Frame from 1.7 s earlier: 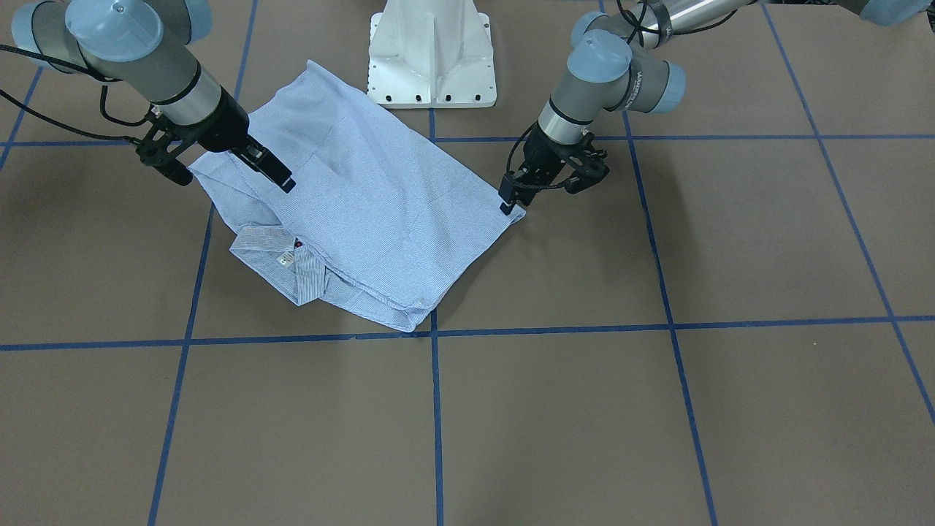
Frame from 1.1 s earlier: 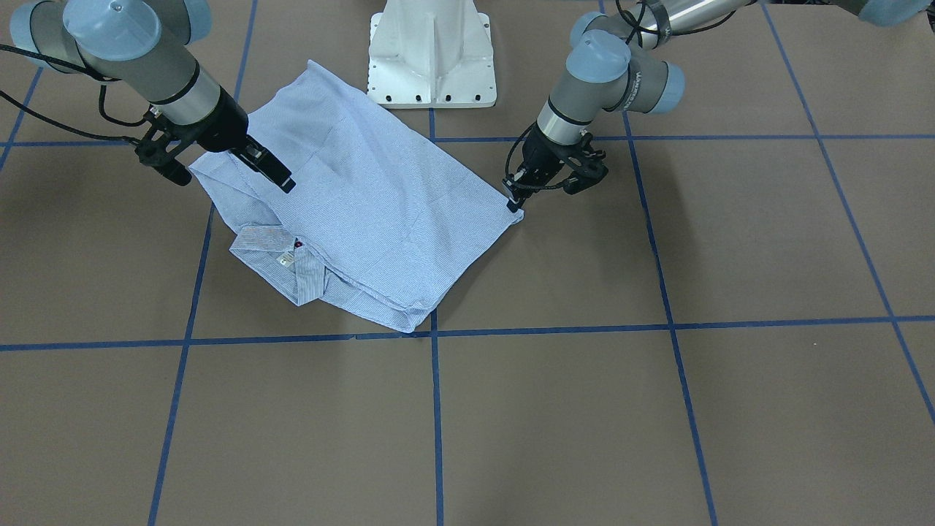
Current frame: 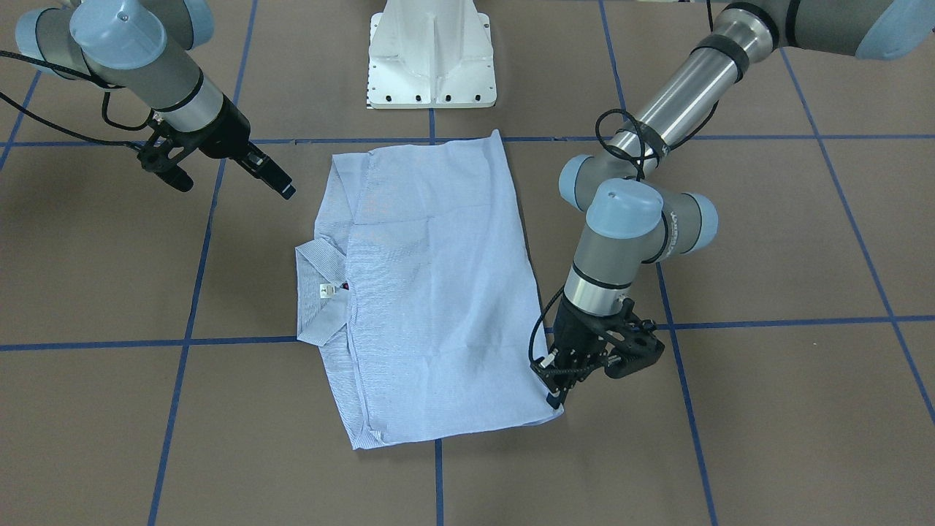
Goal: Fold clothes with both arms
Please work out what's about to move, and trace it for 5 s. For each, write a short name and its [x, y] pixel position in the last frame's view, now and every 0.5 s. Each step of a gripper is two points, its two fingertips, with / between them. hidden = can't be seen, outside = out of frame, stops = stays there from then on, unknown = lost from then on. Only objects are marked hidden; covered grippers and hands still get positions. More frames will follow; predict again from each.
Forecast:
light blue striped shirt: [428, 294] [435, 302] [443, 311] stops
robot's left gripper: [553, 402]/[553, 402] [573, 434]/[563, 438] [634, 368]/[593, 374] [649, 345]/[607, 348] stops
robot's right gripper: [291, 195]/[258, 171] [321, 206]/[286, 187] [379, 187]/[343, 175] [410, 184]/[376, 171] [410, 187]/[381, 175] [397, 182]/[394, 181] [379, 169]/[379, 168] [356, 171]/[355, 171] [364, 180]/[344, 170] [376, 176]/[348, 157] [379, 186]/[357, 168]

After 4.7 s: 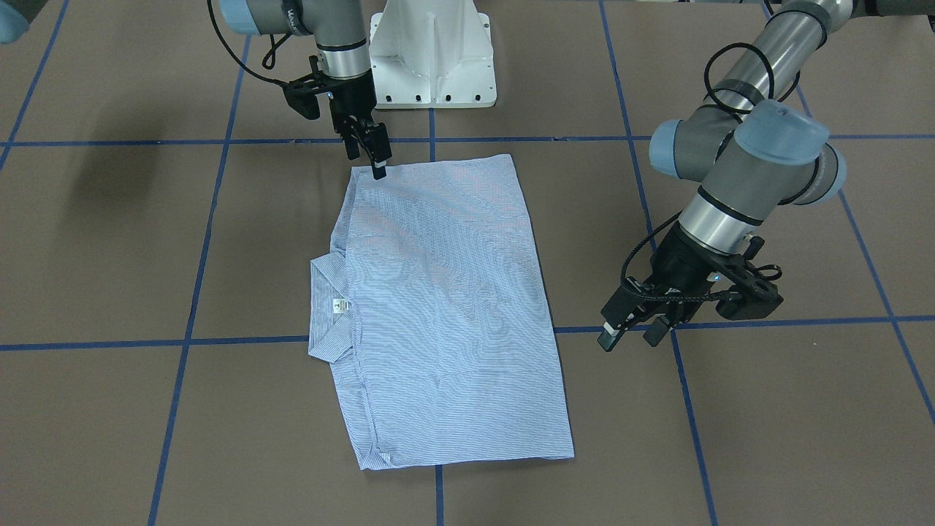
robot's left gripper: [647, 344]/[604, 347] [645, 343]/[604, 348] [645, 343]/[604, 348] [646, 343]/[605, 348] [645, 342]/[605, 347] [638, 336]/[599, 342] [596, 283]/[562, 288] [590, 274]/[557, 279] stops
robot's right gripper: [379, 179]/[355, 161] [376, 191]/[355, 174] [373, 195]/[356, 180] [367, 192]/[367, 191] [371, 192]/[371, 191] [375, 190]/[375, 190] [370, 186]/[370, 186] [371, 186]/[354, 174] [378, 183]/[352, 165] [377, 185]/[353, 167] [374, 187]/[355, 172]

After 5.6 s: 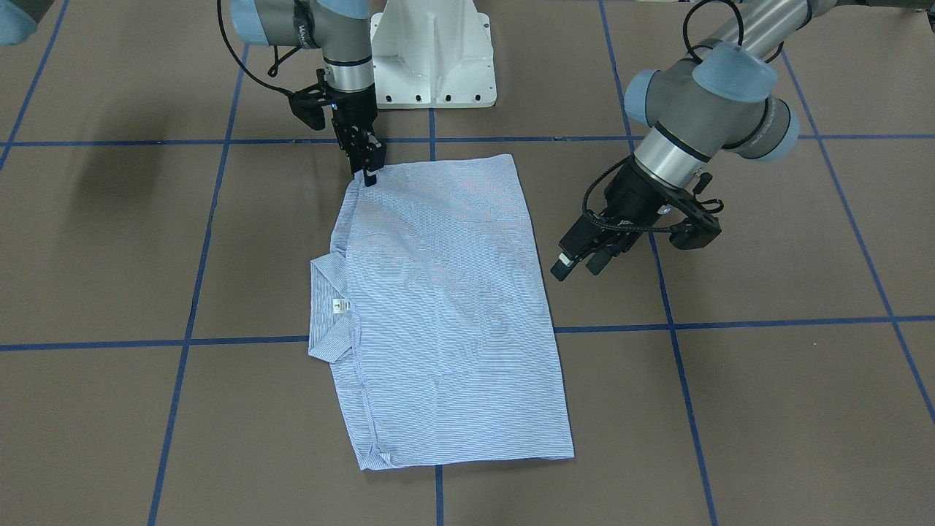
light blue striped shirt: [444, 314] [444, 312] [444, 311] [444, 310] [444, 310] [444, 310] [444, 292] [443, 274] [443, 255] [445, 279] [448, 302]
robot's left gripper: [589, 273]/[556, 278] [580, 269]/[548, 275] [557, 220]/[533, 227] [521, 161]/[501, 169] [518, 155]/[499, 162] [519, 156]/[502, 163] [508, 161]/[507, 161] [509, 122]/[508, 122] [506, 97]/[505, 97] [505, 158]/[504, 158] [525, 229]/[525, 230]
robot's right gripper: [371, 186]/[359, 177] [369, 178]/[368, 178] [369, 172]/[368, 172] [371, 170]/[370, 170] [371, 171]/[370, 170] [372, 170]/[371, 170] [372, 170]/[371, 170] [375, 143]/[374, 143] [364, 127]/[364, 126] [366, 210]/[365, 209] [377, 280]/[377, 279]

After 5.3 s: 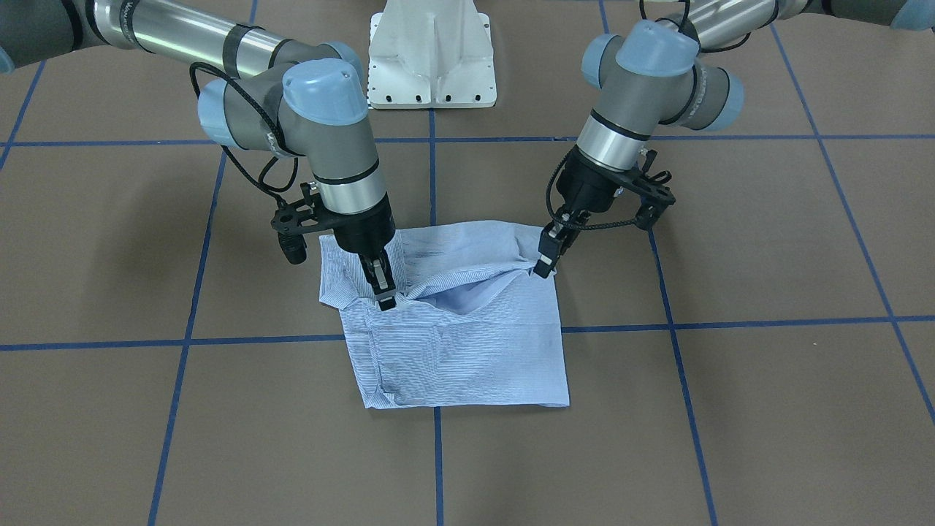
light blue striped shirt: [450, 313] [448, 336] [448, 354] stops
robot's left gripper: [539, 273]/[539, 273] [551, 329]/[551, 329] [551, 373]/[551, 374] [588, 410]/[574, 425] [620, 396]/[587, 419] [686, 338]/[640, 335] [825, 293]/[771, 273] [900, 274]/[840, 250] outside/[912, 228] outside/[908, 194] outside/[885, 172]
robot's right gripper: [388, 307]/[387, 306] [392, 351]/[391, 350] [388, 381]/[385, 374] [367, 425]/[355, 396] [341, 443]/[314, 397] [241, 413]/[195, 388] [82, 376]/[23, 374] outside outside outside outside

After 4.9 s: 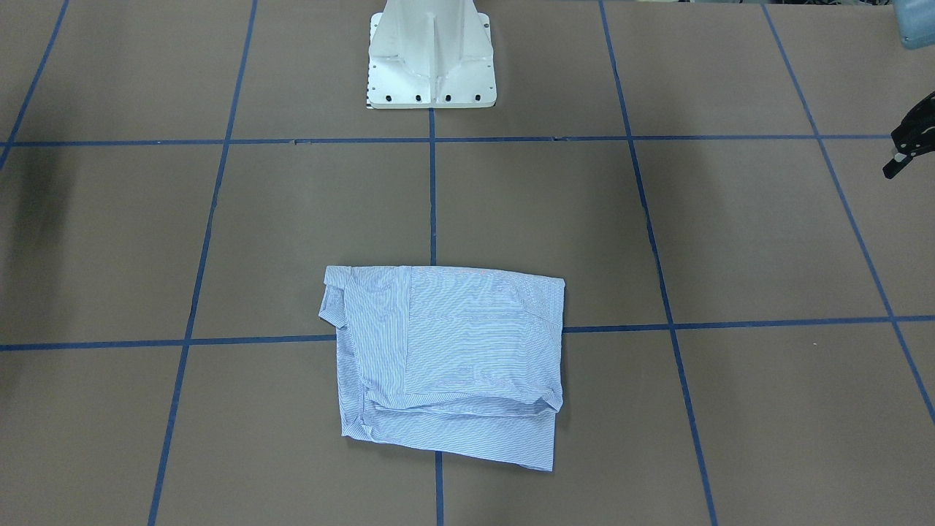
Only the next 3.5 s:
robot's left gripper: outside/[888, 176] outside/[891, 176] outside stops

